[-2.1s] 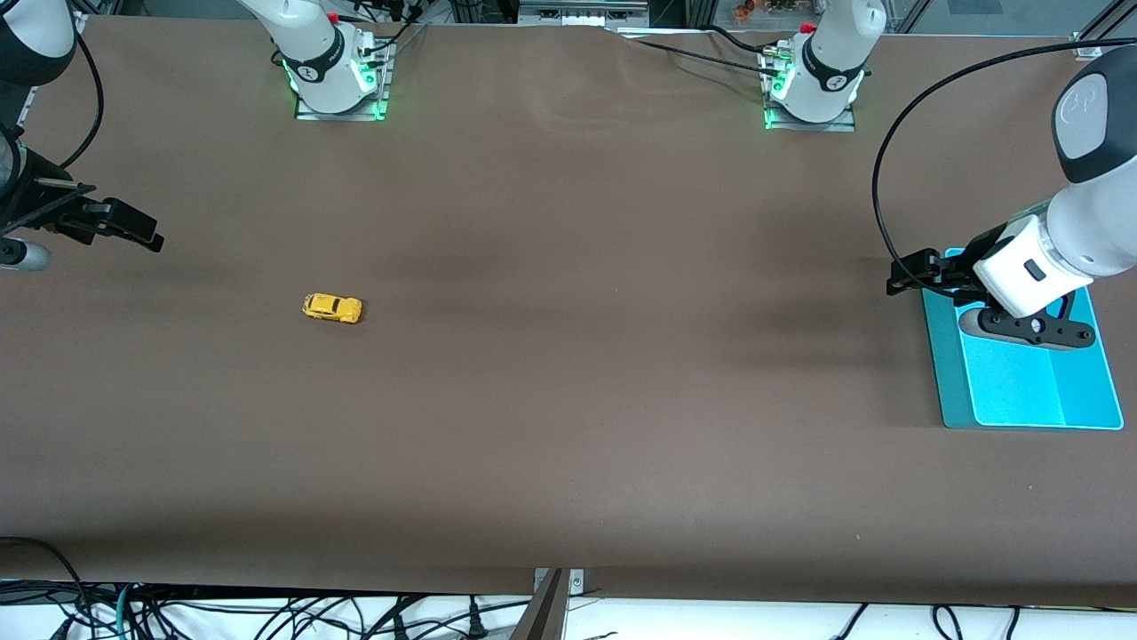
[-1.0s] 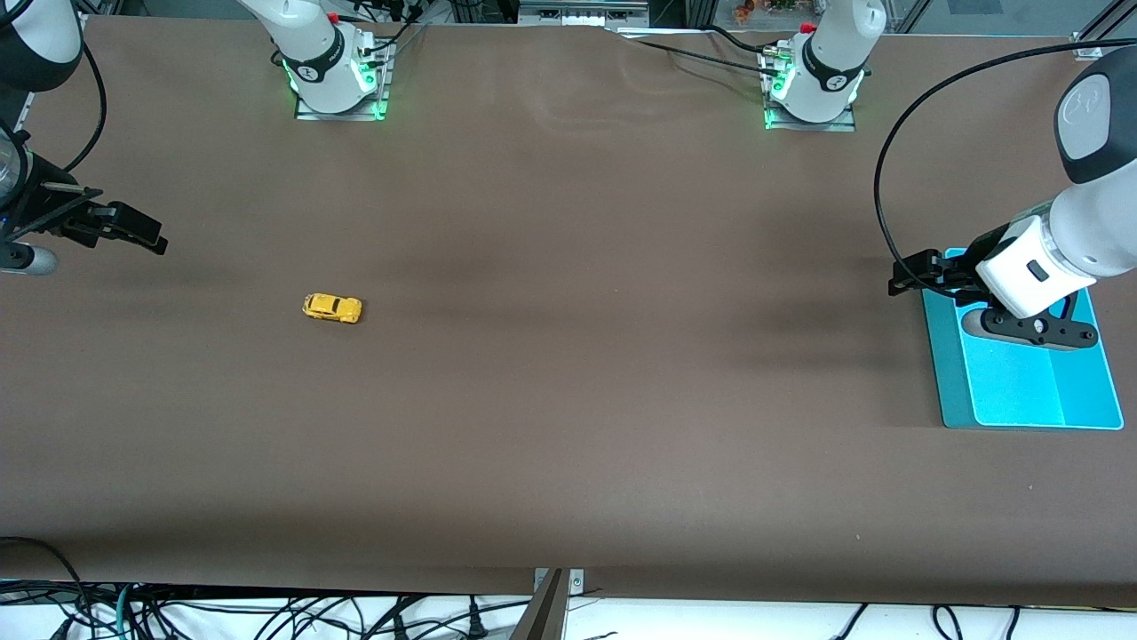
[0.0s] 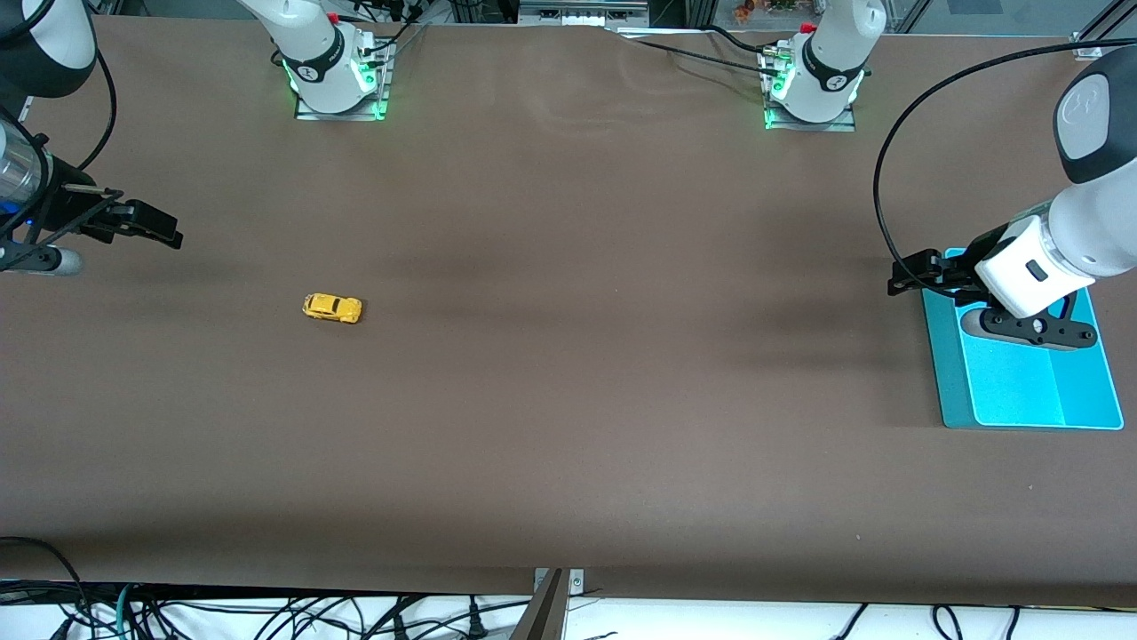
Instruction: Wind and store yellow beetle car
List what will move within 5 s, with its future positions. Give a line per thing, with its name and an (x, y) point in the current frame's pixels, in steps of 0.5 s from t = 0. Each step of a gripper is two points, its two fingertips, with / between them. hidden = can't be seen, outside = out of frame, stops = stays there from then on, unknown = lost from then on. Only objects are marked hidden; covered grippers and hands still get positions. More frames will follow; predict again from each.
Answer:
yellow toy beetle car: (332, 308) (332, 308) (332, 308) (332, 308) (332, 308) (332, 307) (334, 306) (330, 304) (329, 304) (303, 304) (276, 302)
robot's right gripper: (114, 237)/(177, 242) (154, 239)/(215, 237) (210, 271)/(257, 238) (274, 301)/(301, 258) (306, 326)/(325, 285) (321, 325)/(336, 286) (327, 317)/(333, 297) (326, 319)/(328, 298) (325, 318)/(327, 298) (296, 316)/(300, 296) (271, 315)/(274, 294)

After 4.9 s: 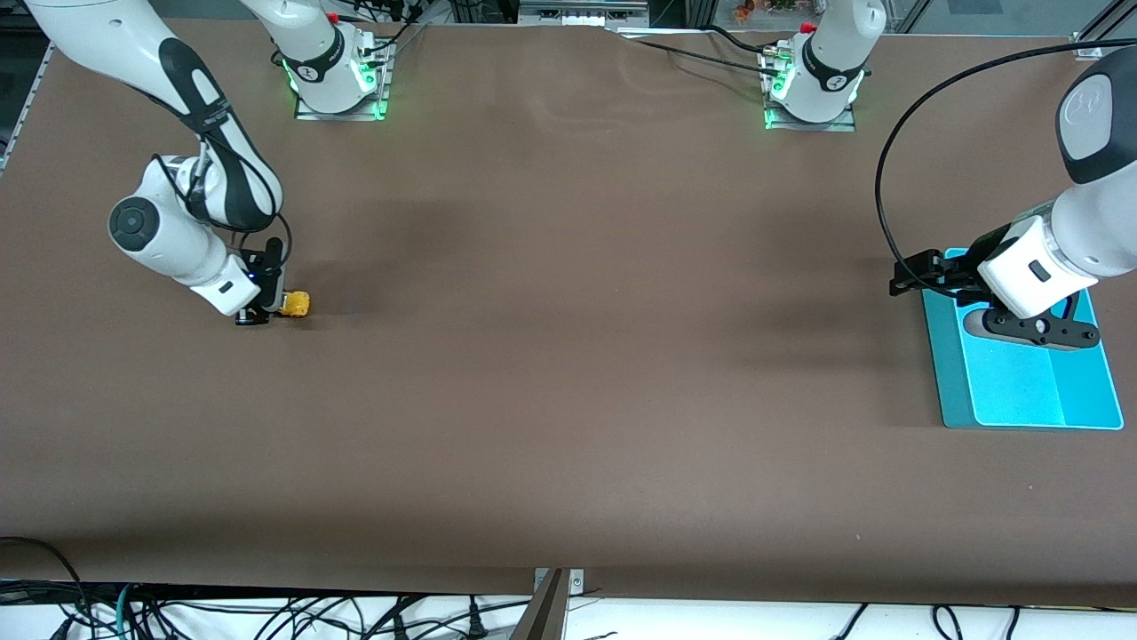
yellow toy beetle car: (281, 302) (257, 301) (237, 300) (222, 299) (219, 295) (258, 294) (408, 304) (656, 323) (866, 339) (894, 340) (895, 340)
robot's left gripper: (895, 288)/(957, 298) (895, 288)/(956, 298) (895, 288)/(956, 298) (895, 288)/(956, 298) (895, 288)/(956, 298) (895, 287)/(956, 298) (895, 287)/(956, 298) (895, 287)/(956, 298) (895, 291)/(952, 311) (882, 302)/(919, 346) (896, 319)/(908, 369)
robot's right gripper: (275, 315)/(278, 294) (248, 314)/(251, 293) (231, 313)/(234, 292) (215, 311)/(219, 291) (214, 309)/(218, 286) (213, 306)/(217, 264) (188, 311)/(193, 266) (166, 337)/(182, 289) (125, 333)/(156, 285) (75, 320)/(122, 278) (58, 280)/(118, 257)

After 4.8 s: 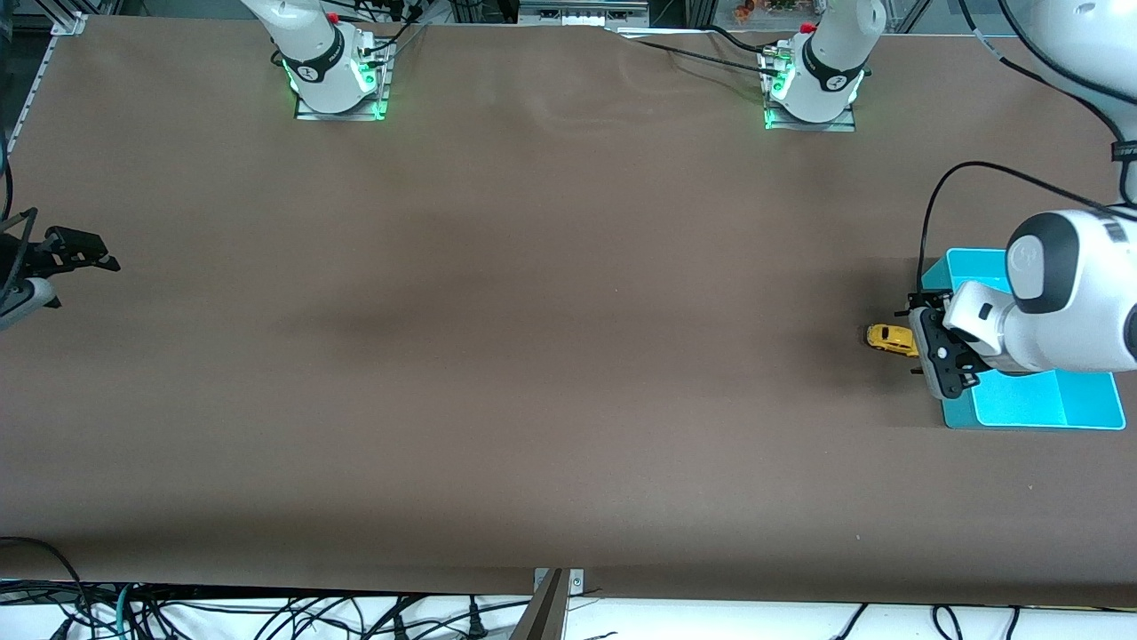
yellow toy beetle car: (895, 340) (895, 340) (895, 340) (895, 340) (895, 340) (897, 337) (900, 333) (973, 314) (1016, 317) (1001, 342) (988, 352)
robot's left gripper: (901, 316)/(917, 367) (894, 313)/(903, 361) (895, 310)/(902, 355) (905, 311)/(912, 354) (899, 319)/(906, 358) (897, 330)/(901, 351) (894, 330)/(896, 352) (970, 302)/(973, 327) (1037, 301)/(1043, 325) (999, 335)/(1003, 358) (991, 335)/(1001, 371)
robot's right gripper: (59, 298)/(115, 265) (109, 234)/(172, 228) (66, 219)/(130, 225) (54, 203)/(119, 210) stops

